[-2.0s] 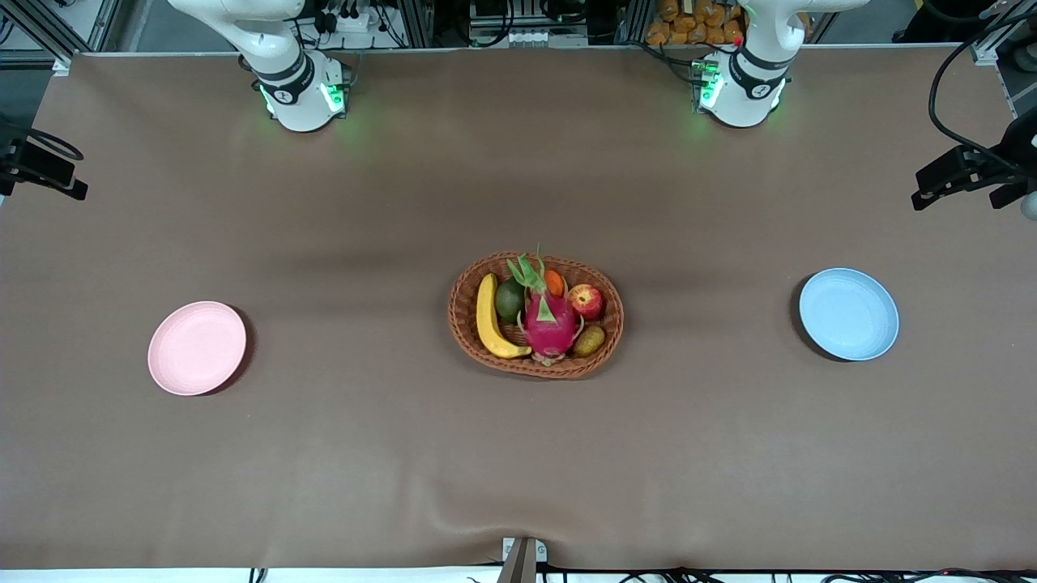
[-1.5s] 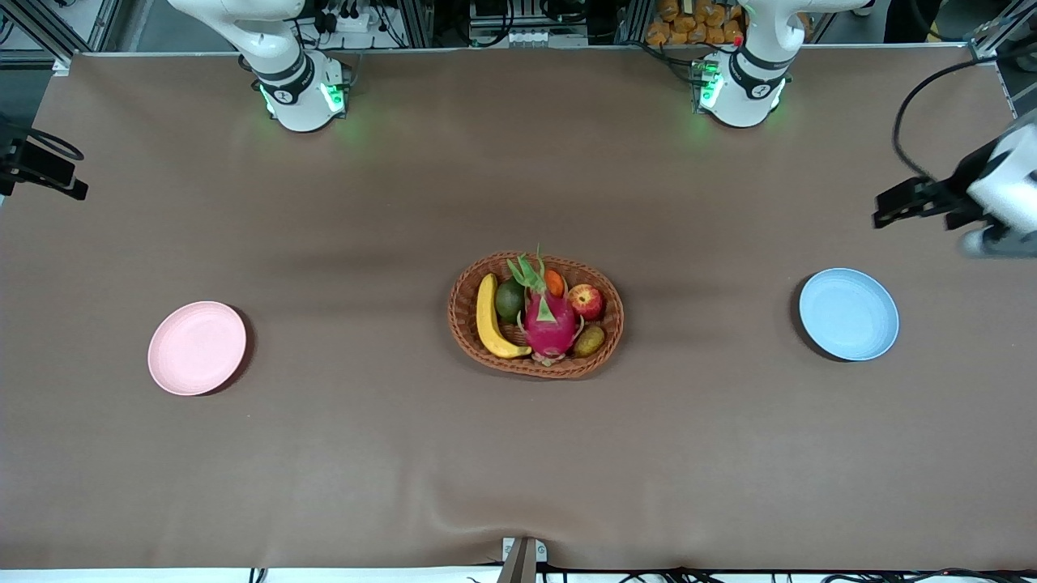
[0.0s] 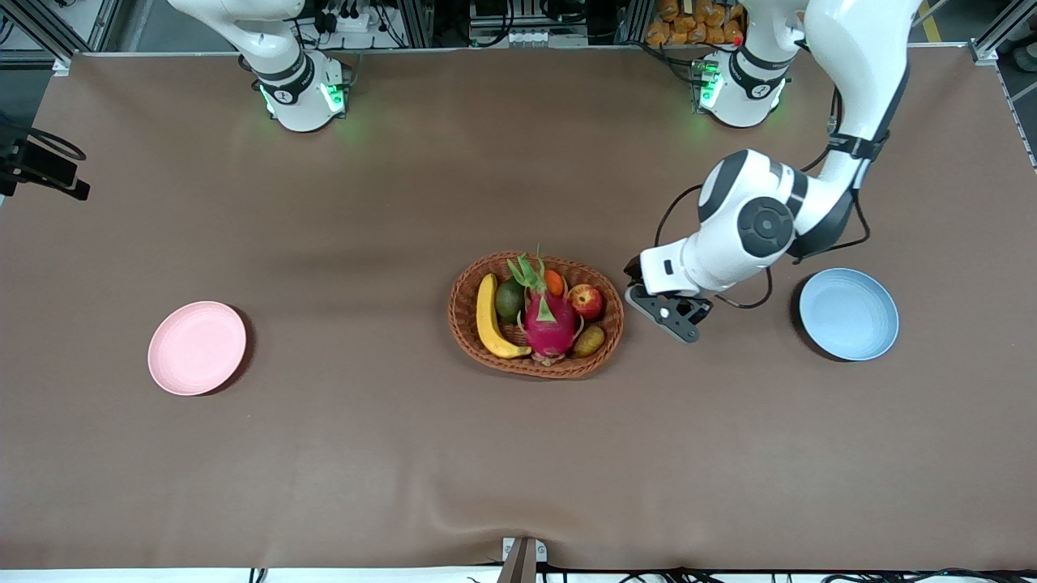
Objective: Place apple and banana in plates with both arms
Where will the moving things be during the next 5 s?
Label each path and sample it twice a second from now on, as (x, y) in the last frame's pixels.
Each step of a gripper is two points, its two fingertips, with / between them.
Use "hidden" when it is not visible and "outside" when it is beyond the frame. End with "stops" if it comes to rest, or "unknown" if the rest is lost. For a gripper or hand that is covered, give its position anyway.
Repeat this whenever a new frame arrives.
red apple: (585, 301) (585, 301) (585, 301) (585, 301) (585, 301) (585, 301) (587, 301) (596, 298) (658, 293) (738, 306) (805, 315)
robot's left gripper: (632, 286)/(670, 314) (599, 280)/(634, 311) (582, 277)/(615, 307) (574, 277)/(605, 307) (570, 278)/(601, 307) (572, 283)/(602, 310) (574, 292)/(599, 313) (588, 281)/(616, 303) (644, 275)/(678, 294) (722, 297)/(759, 309) (808, 302)/(844, 312)
robot's right gripper: (18, 190)/(86, 194) (18, 190)/(86, 194) (18, 190)/(87, 194) (19, 190)/(87, 194) (24, 193)/(91, 197) (44, 204)/(110, 206) (88, 235)/(151, 234) (149, 262)/(205, 257) (248, 309)/(297, 300) (338, 339)/(385, 324) (401, 348)/(445, 330)

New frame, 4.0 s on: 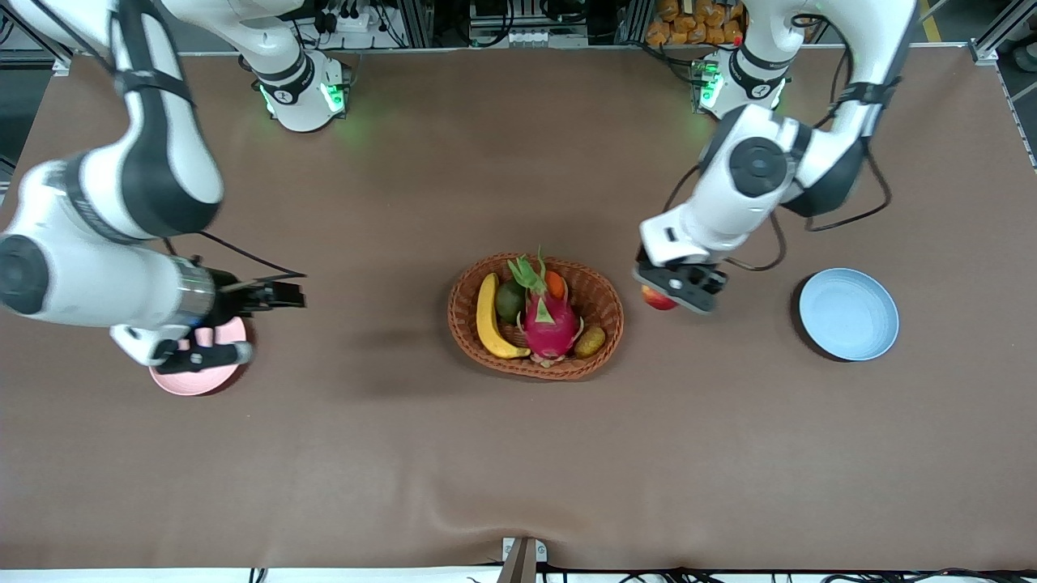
red apple: (659, 293) (740, 306) (806, 315) (827, 313) (849, 310) (857, 309) stops
yellow banana: (493, 321) (493, 321) (493, 321) (493, 321) (493, 321) (493, 321) (493, 321) (493, 321) (486, 321) (475, 322) (464, 322)
robot's left gripper: (646, 276)/(680, 294) (724, 297)/(761, 309) (810, 302)/(846, 312) (843, 302)/(875, 313) (844, 301)/(875, 312) (846, 298)/(878, 310) (850, 304)/(891, 321) (870, 316)/(915, 334) (871, 317)/(919, 334) (858, 304)/(914, 317) (893, 281)/(954, 289)
robot's right gripper: (250, 309)/(299, 300) (340, 339)/(387, 324) (402, 348)/(446, 330) (437, 352)/(479, 332) (456, 345)/(493, 329) (470, 341)/(501, 329) (479, 338)/(509, 327) (480, 343)/(509, 332) (485, 341)/(505, 335) (481, 341)/(500, 335) (446, 338)/(467, 333)

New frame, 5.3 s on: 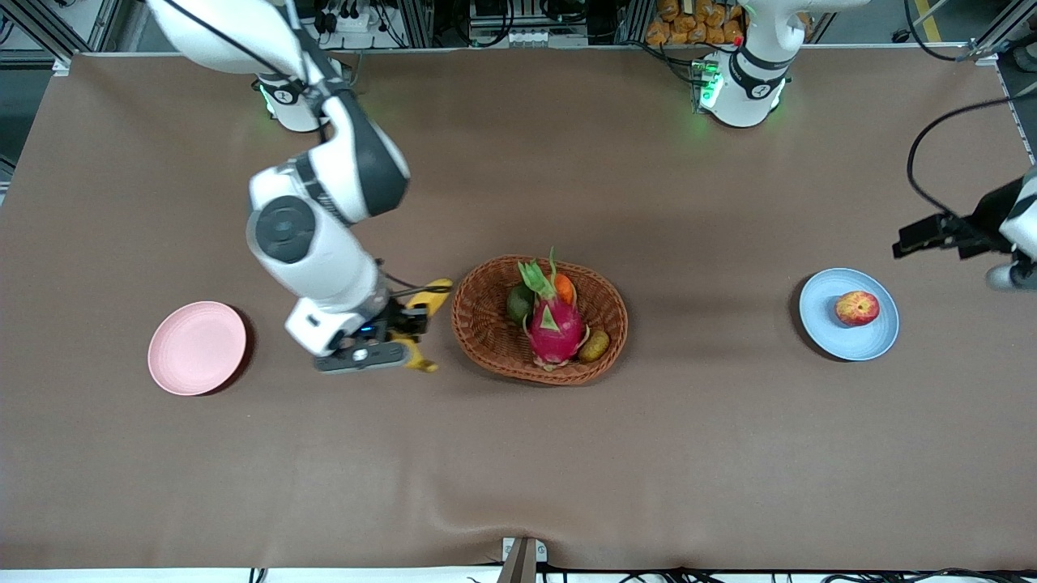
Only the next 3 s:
yellow banana: (416, 324) (291, 333) (198, 312) (187, 307) (198, 311) (206, 332) (214, 334)
robot's left gripper: (898, 253)/(959, 253) (927, 213)/(993, 211) (938, 208)/(1007, 205) (939, 201)/(1008, 197) (931, 200)/(1000, 195) (924, 200)/(991, 193) (919, 202)/(986, 196)
robot's right gripper: (392, 340)/(414, 337) (262, 350)/(284, 348) (175, 330)/(195, 327) (168, 325)/(186, 320) (177, 330)/(194, 325) (161, 351)/(189, 342) (148, 357)/(193, 340)

